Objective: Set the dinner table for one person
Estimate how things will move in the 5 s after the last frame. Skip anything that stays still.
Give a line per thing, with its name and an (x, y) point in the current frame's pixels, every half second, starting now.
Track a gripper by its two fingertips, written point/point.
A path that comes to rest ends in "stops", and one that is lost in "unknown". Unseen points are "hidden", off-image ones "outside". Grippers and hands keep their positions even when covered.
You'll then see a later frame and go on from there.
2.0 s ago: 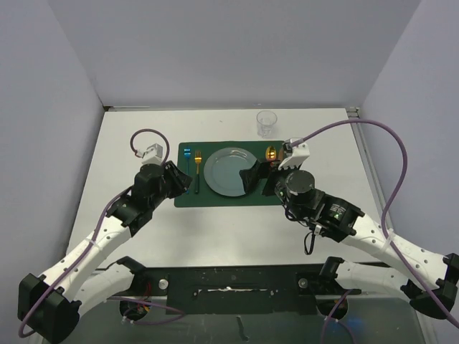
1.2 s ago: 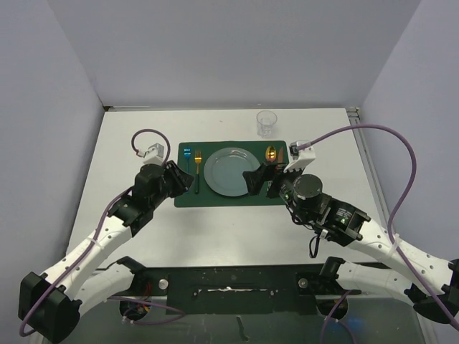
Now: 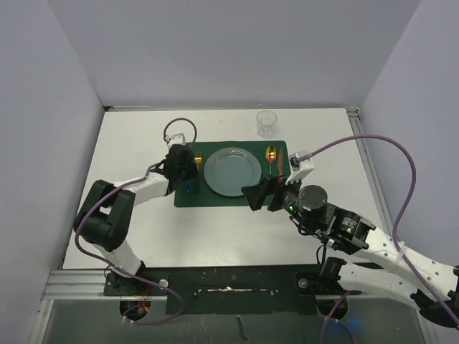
blue fork: (187, 170) (187, 170) (187, 170) (188, 170) (188, 168) (183, 174) (175, 184) (168, 194) (176, 210) (209, 239) (230, 241)
robot's left gripper: (185, 171)/(194, 169) (181, 165)/(188, 164) (179, 172)/(186, 172) (184, 170)/(191, 170) (187, 167)/(188, 167) (181, 173)/(182, 173) (168, 167)/(169, 167) (156, 193)/(157, 193) (174, 206)/(175, 206) (209, 238)/(210, 238) (229, 239)/(229, 240)
robot's right gripper: (242, 188)/(267, 182) (253, 188)/(277, 184) (251, 189)/(275, 185) (250, 189)/(275, 185) (251, 189)/(276, 185) (253, 189)/(278, 186) (253, 189)/(277, 186) (252, 191)/(277, 188) (246, 192)/(271, 188) (246, 191)/(272, 187) (255, 189)/(280, 187)

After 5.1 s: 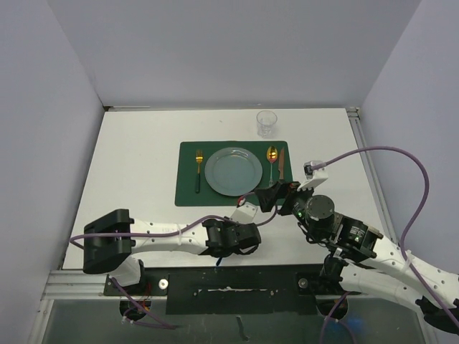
blue fork: (232, 241) (249, 237) (245, 235) stops
gold fork with dark handle: (198, 171) (198, 171) (198, 171) (198, 171) hidden hidden hidden hidden hidden (131, 196) (114, 199)
robot's left gripper: (230, 239)/(231, 239) (249, 239)/(250, 240) (242, 235)/(245, 237) (228, 213)/(238, 217) (189, 179)/(199, 177) (190, 183)/(199, 181) (190, 183)/(198, 181) (195, 180)/(197, 180) (169, 177)/(170, 177) (137, 207)/(138, 206) (122, 210)/(123, 209)
robot's right gripper: (255, 189)/(281, 187) (267, 188)/(292, 187) (271, 187)/(295, 187) (267, 188)/(292, 188) (266, 188)/(291, 188) (270, 189)/(294, 189) (270, 189)/(295, 190) (271, 190)/(295, 191) (271, 190)/(296, 191) (266, 190)/(292, 190) (275, 190)/(299, 190)

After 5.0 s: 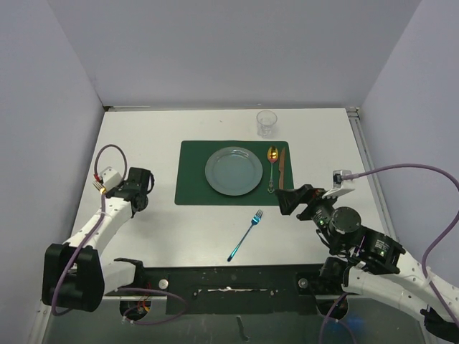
gold fork with dark handle: (113, 199) (120, 207) (123, 210) stops
robot's left gripper: (122, 210)/(124, 209) (130, 218)/(131, 217) (127, 221)/(136, 212) (131, 188)/(141, 178) (184, 177)/(195, 175) (209, 169)/(221, 169) (213, 178)/(226, 178) (209, 182)/(221, 183) (207, 184)/(220, 185) stops
robot's right gripper: (275, 190)/(299, 190) (276, 191)/(300, 191) (282, 191)/(305, 192) (268, 192)/(296, 194) (277, 178)/(304, 183) (298, 166)/(306, 167) (281, 178)/(288, 178) (277, 182)/(284, 182) (276, 175)/(283, 175) (278, 174)/(285, 174) (278, 172)/(285, 173)

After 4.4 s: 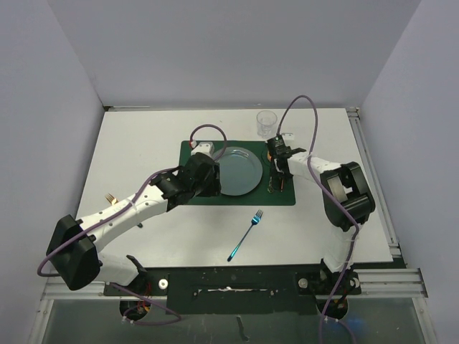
copper knife: (281, 170) (281, 170) (281, 170) (281, 170) (281, 168) (280, 166) (279, 164) (276, 161) (275, 161) (276, 163) (283, 165)
robot's right gripper: (278, 174)/(285, 174) (278, 172)/(285, 173) (278, 172)/(283, 173) (278, 173)/(283, 173) (277, 172)/(288, 173) (277, 172)/(291, 173) (274, 169)/(283, 169) (272, 165)/(275, 165) (272, 165)/(275, 166) (273, 167)/(277, 167) (281, 172)/(284, 172)

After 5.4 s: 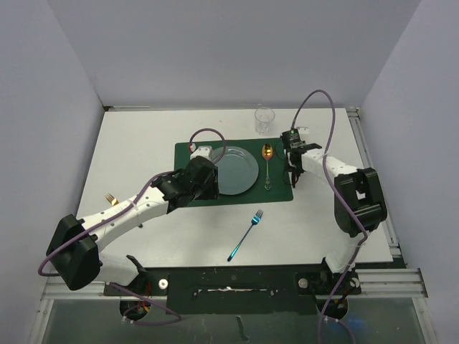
copper knife: (295, 165) (320, 175) (331, 178) (341, 181) (347, 183) stops
robot's left gripper: (205, 190)/(216, 191) (207, 192)/(218, 192) (207, 192)/(218, 193) (207, 193)/(218, 193) (207, 193)/(218, 193) (207, 193)/(218, 193) (208, 193)/(219, 194) (217, 185)/(227, 186) (211, 180)/(221, 181) (208, 180)/(219, 181) (207, 180)/(217, 180)
robot's right gripper: (294, 169)/(297, 170) (319, 181)/(323, 181) (345, 183)/(348, 184) (345, 185)/(348, 187) (343, 186)/(347, 188) (334, 179)/(348, 184) (304, 152)/(317, 155) (269, 172)/(274, 172) (261, 166)/(266, 165) (265, 165)/(269, 165) (266, 168)/(270, 167)

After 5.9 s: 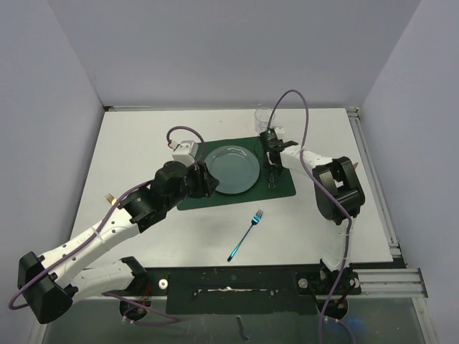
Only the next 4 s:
gold spoon: (270, 164) (287, 154) (307, 137) (322, 122) (330, 116) (326, 123) (322, 130) stops
robot's left gripper: (207, 180)/(217, 181) (208, 181)/(218, 182) (209, 182)/(219, 182) (203, 182)/(214, 183) (200, 183)/(210, 184) (201, 185)/(212, 185) (198, 183)/(209, 184) (199, 186)/(209, 186) (195, 186)/(205, 184)
robot's right gripper: (272, 167)/(274, 167) (289, 152)/(291, 152) (321, 141)/(323, 142) (318, 126)/(320, 127) (330, 117)/(331, 118) (322, 132)/(323, 132) (320, 132)/(324, 133) (314, 133)/(326, 136) (285, 134)/(290, 135)

